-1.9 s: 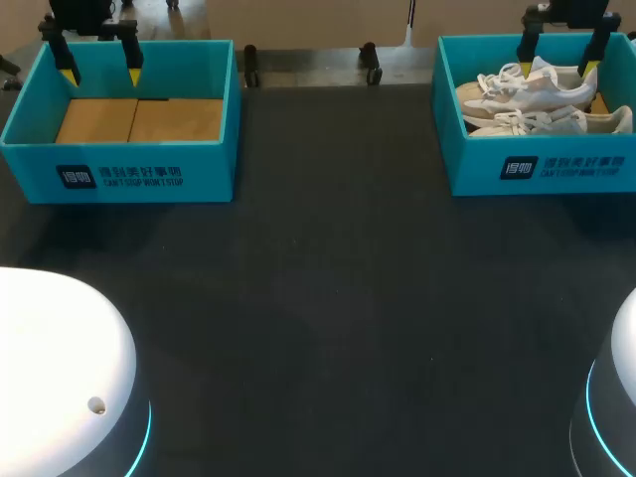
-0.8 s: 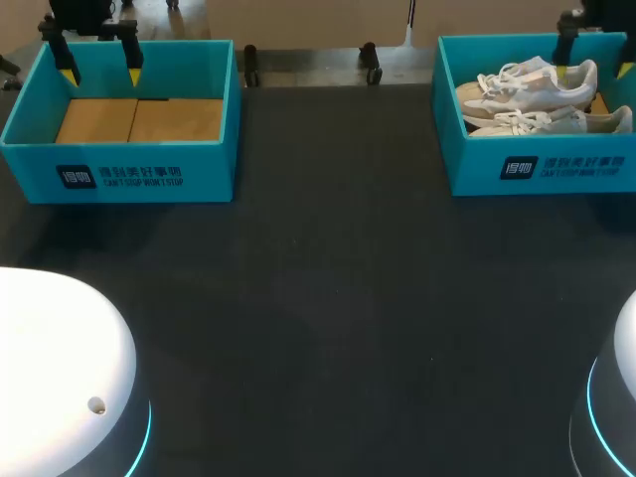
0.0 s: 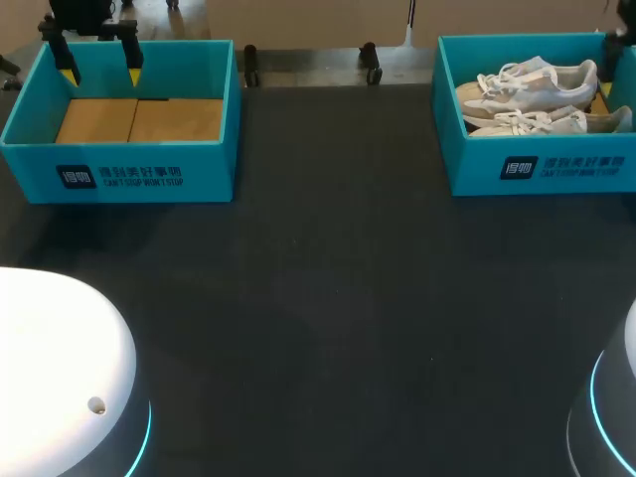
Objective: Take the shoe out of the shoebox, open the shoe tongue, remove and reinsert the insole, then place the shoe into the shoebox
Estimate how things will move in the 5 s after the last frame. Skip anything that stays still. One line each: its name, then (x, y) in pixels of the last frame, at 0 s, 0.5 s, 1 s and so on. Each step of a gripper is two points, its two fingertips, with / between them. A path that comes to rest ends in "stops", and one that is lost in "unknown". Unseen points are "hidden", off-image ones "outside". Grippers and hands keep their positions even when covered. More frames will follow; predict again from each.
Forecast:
white sneaker: (549, 144) (549, 144) (549, 144) (549, 144) (549, 144) (549, 144) (549, 144) (547, 143) (548, 136) (553, 120) (557, 95)
robot's right gripper: (607, 94)/outside (612, 106)/outside (608, 122)/outside (609, 127)/outside (607, 134)/outside (603, 139)/outside (601, 144)/(634, 142) (609, 147)/(628, 146) (614, 145)/(621, 145) (632, 121)/outside outside

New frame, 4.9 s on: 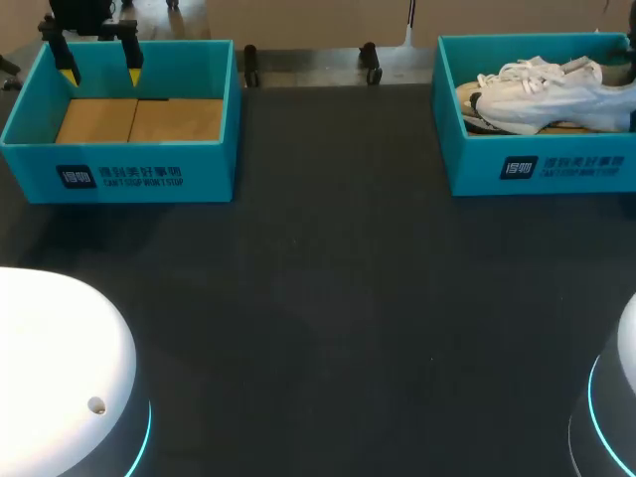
white sneaker: (556, 100) (558, 75) (543, 72) (531, 70) (526, 78) (499, 103) (480, 125) (462, 147) (417, 192) (377, 233) (352, 261)
robot's right gripper: outside outside outside (627, 68)/(634, 68) (627, 71)/outside (600, 99)/(609, 99) (574, 140)/(584, 140) (577, 141)/(587, 141) (523, 185)/(533, 185) (469, 235)/(478, 235) (466, 237)/(475, 237)

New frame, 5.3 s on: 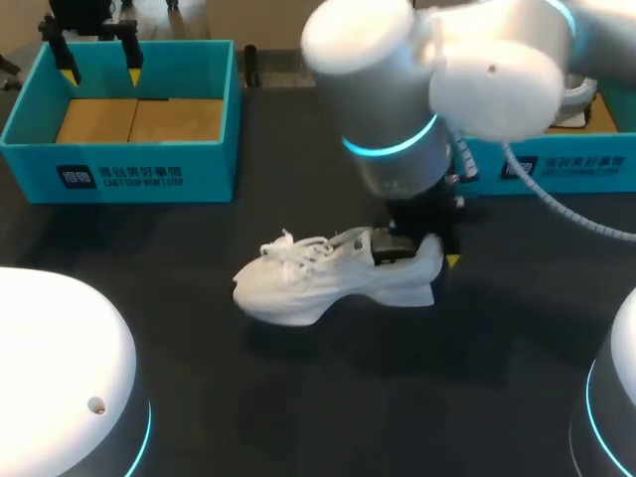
white sneaker: (338, 278) (325, 312) (314, 332) (304, 341) (301, 345) stops
robot's right gripper: (444, 261)/(452, 261) (427, 291)/(435, 290) (412, 309)/(420, 308) (402, 320)/(410, 319) (395, 331)/(403, 330) (386, 332)/(409, 330) (352, 311)/(409, 313) (365, 284)/(422, 275) (388, 283)/(438, 266) (405, 294)/(442, 263) (442, 303)/(455, 260)

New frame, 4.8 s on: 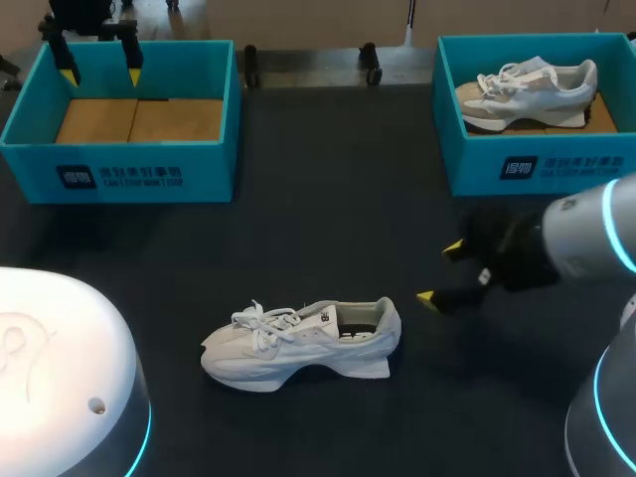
robot's right gripper: (422, 299)/(446, 260) (465, 309)/(460, 264) (476, 318)/(465, 274) (483, 336)/(475, 288) (476, 336)/(469, 290) (465, 348)/(461, 301) (434, 349)/(432, 304) (423, 353)/(422, 308) (400, 359)/(397, 314) (390, 358)/(386, 313) (382, 358)/(379, 314)

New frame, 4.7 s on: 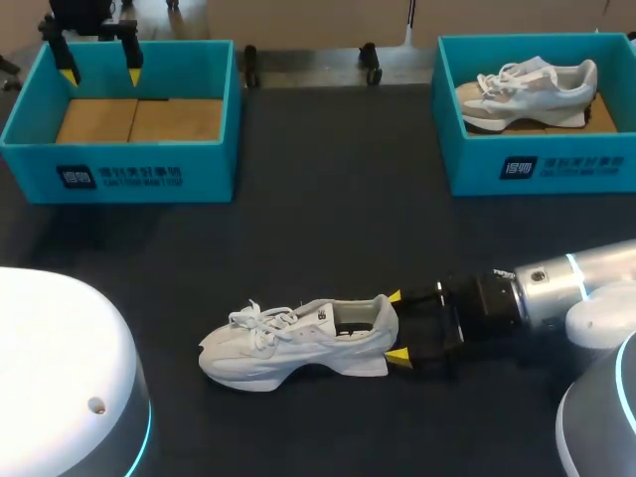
robot's left gripper: (81, 82)/(133, 82) (81, 82)/(133, 82) (81, 82)/(133, 82) (81, 82)/(133, 82) (81, 82)/(133, 82) (81, 82)/(133, 82) (82, 83)/(134, 82) (110, 111)/(164, 109) (131, 154)/(188, 149) (146, 163)/(204, 162) (202, 219)/(264, 224)
robot's right gripper: (386, 356)/(383, 312) (381, 361)/(378, 317) (372, 360)/(369, 316) (360, 365)/(358, 320) (355, 367)/(352, 321) stops

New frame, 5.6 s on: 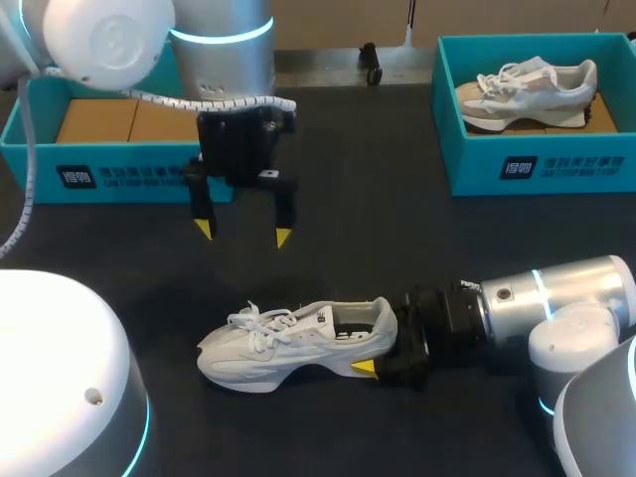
robot's left gripper: (216, 234)/(277, 241) (251, 258)/(311, 266) (273, 287)/(331, 300) (284, 302)/(339, 315) (277, 310)/(330, 325) (264, 310)/(317, 328) (262, 308)/(315, 326) (281, 311)/(306, 318) (273, 307)/(276, 307) (227, 313)/(230, 313) (204, 335)/(212, 334)

